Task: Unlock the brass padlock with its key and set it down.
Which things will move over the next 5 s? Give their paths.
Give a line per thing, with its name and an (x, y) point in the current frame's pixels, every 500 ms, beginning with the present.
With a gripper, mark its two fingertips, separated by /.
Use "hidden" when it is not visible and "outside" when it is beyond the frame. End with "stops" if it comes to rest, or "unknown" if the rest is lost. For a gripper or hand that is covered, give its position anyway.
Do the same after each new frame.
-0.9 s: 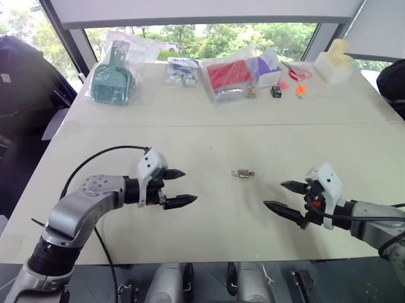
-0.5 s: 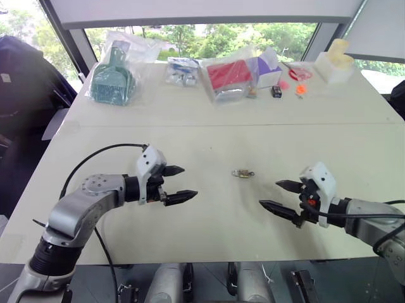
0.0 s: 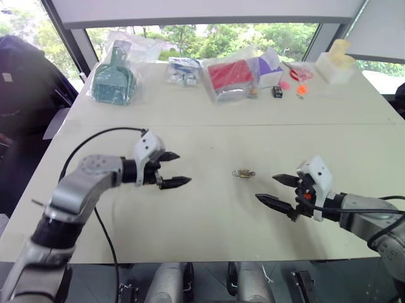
brass padlock: (241, 174) (246, 175) (245, 174) (246, 176) (235, 137) (238, 123) (242, 120) (244, 114) (238, 120) (249, 120) (253, 121)
small silver key: (252, 174) (256, 175) (256, 175) (256, 177) (247, 134) (251, 120) (254, 118) (255, 111) (251, 117) (265, 119) (269, 121)
left gripper: (180, 157)/(192, 179) (229, 150)/(232, 174) (249, 164)/(251, 188) (251, 172)/(252, 181) (241, 132)/(243, 141) (244, 118)/(247, 129) (249, 114)/(251, 125) (250, 106)/(250, 118) (246, 112)/(245, 124) (259, 113)/(255, 127) (255, 106)/(254, 127)
right gripper: (271, 177)/(254, 194) (287, 177)/(266, 192) (285, 176)/(261, 187) (286, 171)/(262, 183) (261, 138)/(248, 137) (253, 122)/(249, 119) (253, 118)/(251, 114) (255, 111)/(253, 106) (265, 111)/(261, 106) (262, 120)/(252, 122) (260, 124)/(251, 125)

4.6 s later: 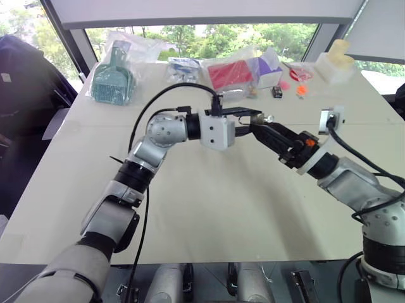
brass padlock: (252, 119) (253, 122) (254, 125) (254, 127) (254, 126) (253, 125) (248, 129) (247, 129) (245, 128) (241, 143) (237, 162)
small silver key: (269, 119) (269, 121) (269, 124) (270, 126) (269, 125) (267, 123) (262, 128) (261, 129) (259, 129) (254, 144) (247, 164)
left gripper: (262, 112)/(258, 128) (253, 105)/(253, 126) (245, 97)/(248, 125) (234, 90)/(242, 121) (237, 93)/(244, 124) (241, 100)/(248, 130) (240, 98)/(246, 129) (240, 96)/(244, 128) (237, 93)/(240, 125) (214, 129)/(220, 154) (204, 149)/(211, 172)
right gripper: (261, 122)/(249, 126) (260, 124)/(251, 125) (258, 125)/(253, 125) (258, 126)/(254, 124) (258, 126)/(254, 124) (256, 124)/(252, 123) (251, 128)/(247, 127) (250, 129)/(246, 128) (249, 129)/(244, 128) (245, 144)/(240, 143) (251, 164)/(241, 164)

